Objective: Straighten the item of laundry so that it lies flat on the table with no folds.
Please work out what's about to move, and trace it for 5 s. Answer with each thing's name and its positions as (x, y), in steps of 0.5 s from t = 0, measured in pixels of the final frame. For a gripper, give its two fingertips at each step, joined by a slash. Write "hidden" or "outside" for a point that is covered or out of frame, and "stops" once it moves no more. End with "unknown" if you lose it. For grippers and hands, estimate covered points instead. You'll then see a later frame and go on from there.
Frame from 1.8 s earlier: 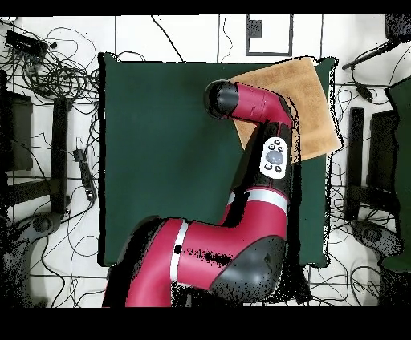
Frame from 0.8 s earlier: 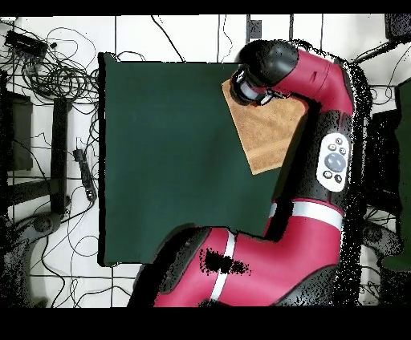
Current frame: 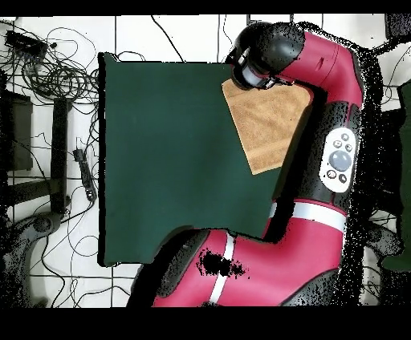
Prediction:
gripper: (248, 70)/(258, 80) (261, 66)/(271, 76) (282, 74)/(292, 84) (277, 80)/(287, 89) (267, 86)/(277, 94) (263, 93)/(273, 100) (264, 93)/(274, 100) (274, 81)/(285, 90) (285, 68)/(296, 77) stops

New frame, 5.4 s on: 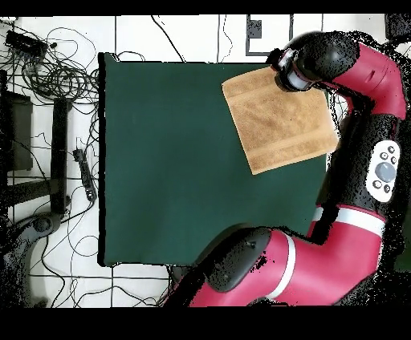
gripper: (283, 68)/(294, 77) (272, 72)/(282, 81) (268, 80)/(278, 88) (273, 72)/(283, 80) (283, 55)/(294, 65) (290, 45)/(303, 55) (290, 49)/(302, 59) (293, 62)/(305, 71) (288, 80)/(299, 89) (279, 96)/(290, 104) (272, 103)/(283, 110)

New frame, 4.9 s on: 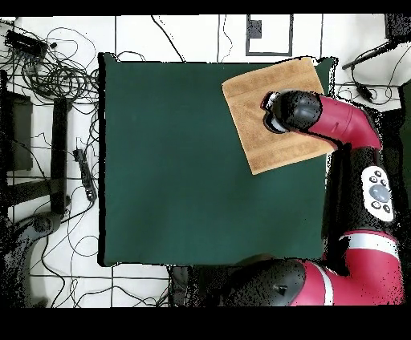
gripper: (272, 103)/(283, 110) (268, 109)/(279, 115) (262, 118)/(273, 123) (256, 126)/(267, 131) (256, 131)/(266, 136) stops

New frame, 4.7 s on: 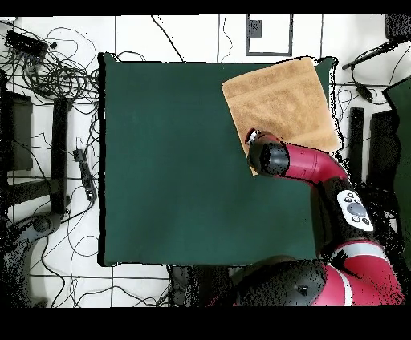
orange towel: (282, 116) (282, 116) (281, 117) (275, 120) (268, 123) stops
gripper: (255, 132)/(266, 137) (255, 132)/(266, 137) (255, 132)/(266, 137) (237, 138)/(248, 143) (215, 145)/(226, 150) (212, 151)/(222, 157) (213, 157)/(223, 163) (212, 161)/(222, 167) (210, 162)/(220, 168) (225, 138)/(235, 145) (261, 114)/(270, 122)

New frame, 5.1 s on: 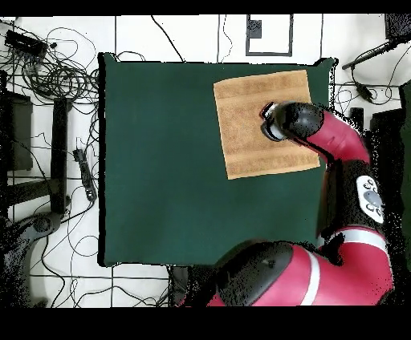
orange towel: (266, 124) (267, 124) (267, 124) (266, 124) (263, 124) (261, 124) (260, 124) (260, 124) (261, 124) (277, 126) (288, 125)
gripper: (274, 117)/(282, 126) (278, 119)/(286, 127) (276, 120)/(285, 127) (268, 118)/(277, 125) (251, 119)/(261, 125) (248, 118)/(258, 124) (248, 118)/(258, 124) (250, 118)/(260, 124) (262, 119)/(271, 126) (296, 120)/(304, 128) (302, 117)/(310, 125)

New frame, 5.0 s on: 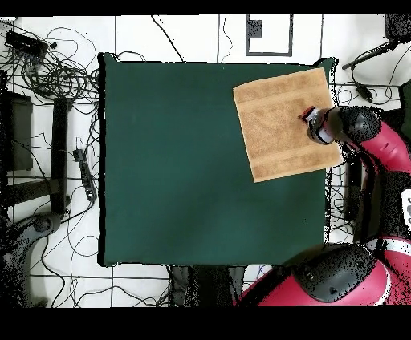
gripper: (302, 118)/(310, 125) (301, 118)/(310, 125) (298, 117)/(307, 123) (292, 113)/(302, 119) (292, 107)/(302, 113) (292, 103)/(302, 109) (296, 104)/(305, 111) (297, 104)/(306, 111) (296, 104)/(306, 111) (299, 103)/(309, 110) (311, 94)/(322, 102)

